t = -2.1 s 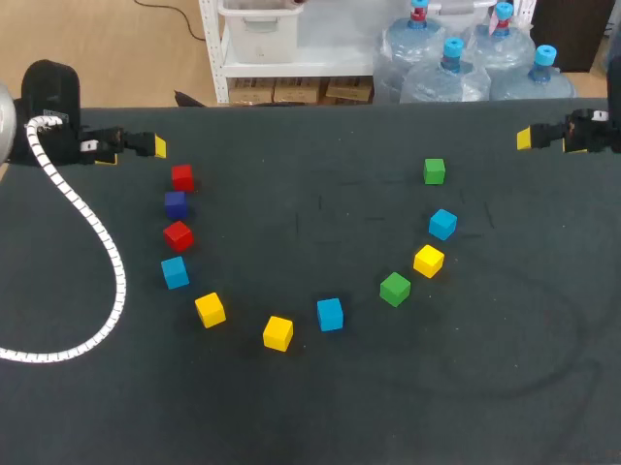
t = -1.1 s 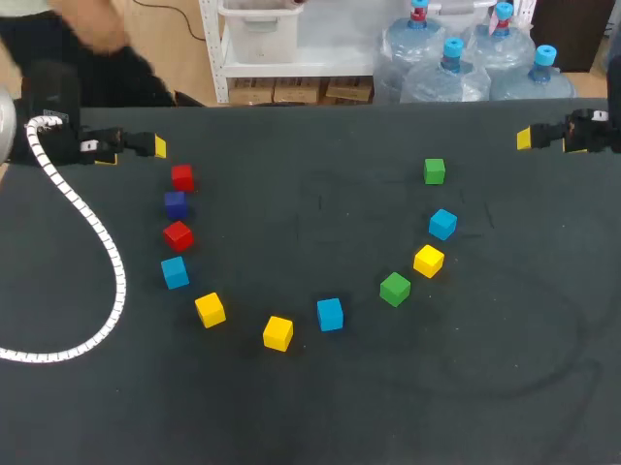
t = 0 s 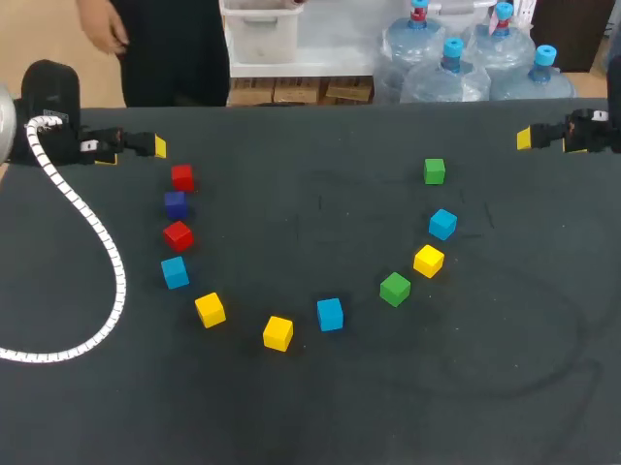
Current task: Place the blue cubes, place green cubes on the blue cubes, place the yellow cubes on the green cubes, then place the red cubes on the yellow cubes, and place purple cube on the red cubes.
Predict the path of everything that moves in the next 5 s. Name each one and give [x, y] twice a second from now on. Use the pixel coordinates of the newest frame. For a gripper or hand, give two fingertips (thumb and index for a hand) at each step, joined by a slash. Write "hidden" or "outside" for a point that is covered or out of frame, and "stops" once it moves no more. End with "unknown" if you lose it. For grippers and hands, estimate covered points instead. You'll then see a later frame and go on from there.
human hand: [127, 43]/[123, 51] outside outside outside outside [263, 4]/[252, 7] outside outside outside outside outside
robot's right gripper: [522, 145]/[565, 148] [501, 154]/[542, 149] [485, 178]/[517, 158] [479, 181]/[507, 162] [442, 190]/[457, 155] [395, 246]/[384, 200] [393, 270]/[356, 228] [365, 281]/[330, 246] [365, 319]/[337, 279] [340, 339]/[319, 292] [341, 313]/[321, 269]

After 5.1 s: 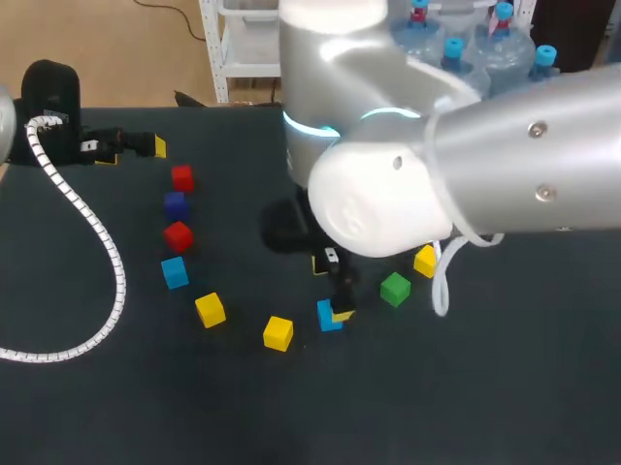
blue cube: [330, 315] [330, 315] [330, 315] [330, 315] [328, 307] [327, 296] [329, 259] [331, 252] stops
robot's right gripper: [340, 317]/[322, 272] [343, 331]/[327, 288] [337, 336]/[322, 294] [334, 335]/[321, 294] [332, 322]/[327, 307] [328, 313]/[323, 298] [335, 266]/[330, 251] [330, 258]/[326, 245] [336, 259]/[332, 246] stops

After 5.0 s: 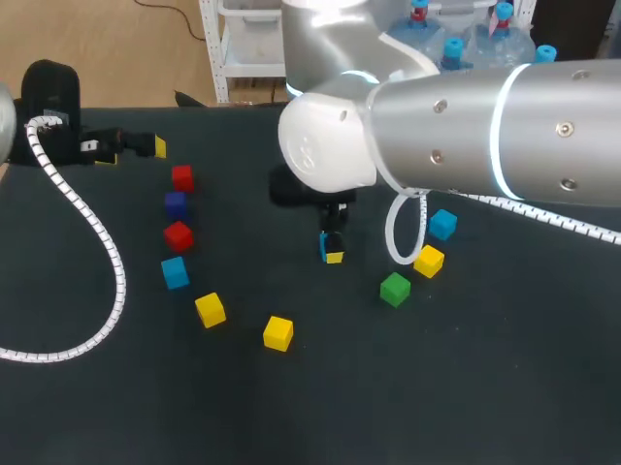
robot's right gripper: [335, 261]/[332, 248] [336, 267]/[332, 244] [356, 255]/[342, 220] [425, 249]/[401, 215] [440, 244]/[413, 211] [443, 246]/[414, 214] [457, 238]/[429, 203] [479, 239]/[440, 207] [465, 231]/[424, 201] [460, 231]/[420, 202] [457, 233]/[420, 204]

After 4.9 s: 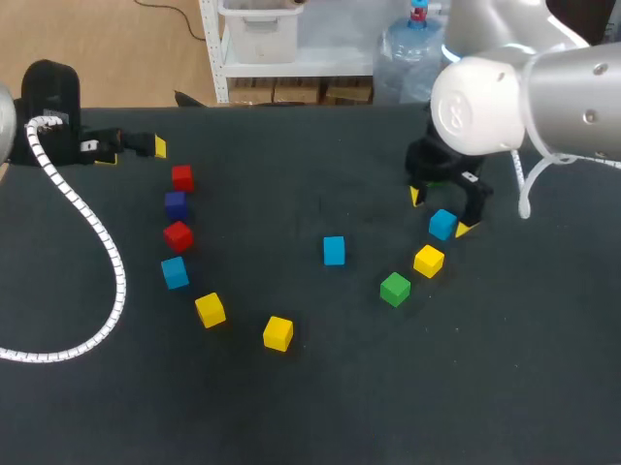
blue cube: [442, 225] [438, 221] [438, 221] [438, 221] [438, 221] [437, 219] [436, 213] [434, 208] [417, 212] [384, 233] [370, 245]
robot's right gripper: [458, 233]/[420, 204] [451, 223]/[432, 208] [459, 231]/[426, 200] [444, 221]/[431, 186] [440, 230]/[431, 195] [441, 229]/[434, 199] [439, 229]/[432, 202] [436, 222]/[433, 211] [429, 211]/[425, 200] [386, 246]/[383, 233] [369, 258]/[368, 245]

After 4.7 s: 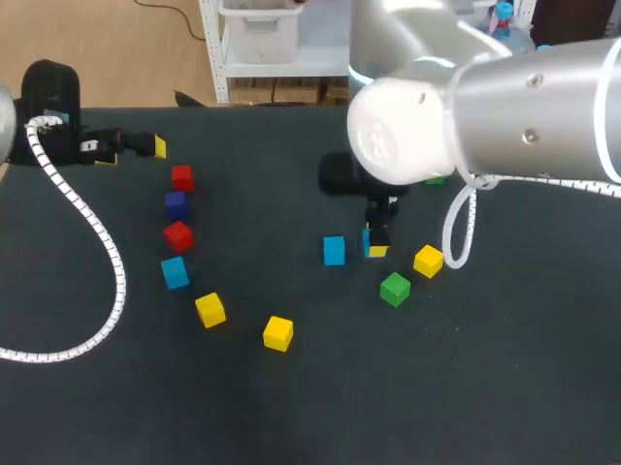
blue cube: [375, 243] [368, 246] [366, 244] [364, 242] [365, 247] stops
robot's right gripper: [378, 254]/[376, 241] [370, 257]/[368, 244] [364, 256]/[363, 244] [366, 254]/[365, 242] [369, 258]/[368, 245] [368, 263]/[367, 250] [368, 263]/[366, 250] [367, 263]/[365, 249] [368, 261]/[366, 248] [369, 265]/[365, 232] [403, 226]/[402, 187]

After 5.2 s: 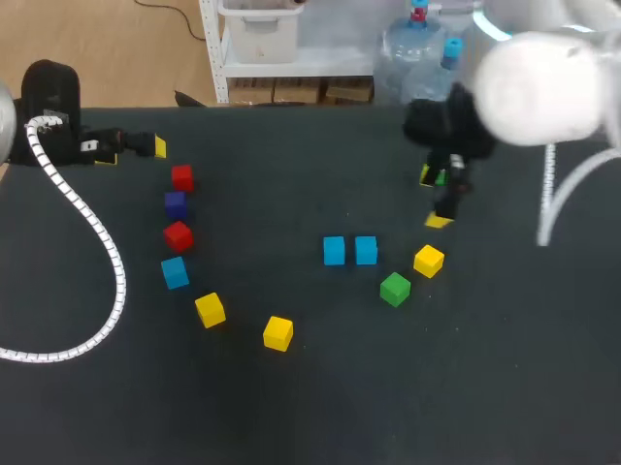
robot's left gripper: [114, 158]/[160, 152] [114, 158]/[160, 152] [114, 158]/[160, 152] [114, 158]/[160, 152] [110, 166]/[156, 162] [112, 189]/[165, 198] [118, 187]/[167, 200] [144, 201]/[179, 234] [140, 230]/[168, 265] [143, 226]/[171, 258] [157, 240]/[178, 277]
robot's right gripper: [433, 224]/[427, 185] [489, 230]/[470, 192] [490, 229]/[471, 191] [465, 209]/[455, 171] stops

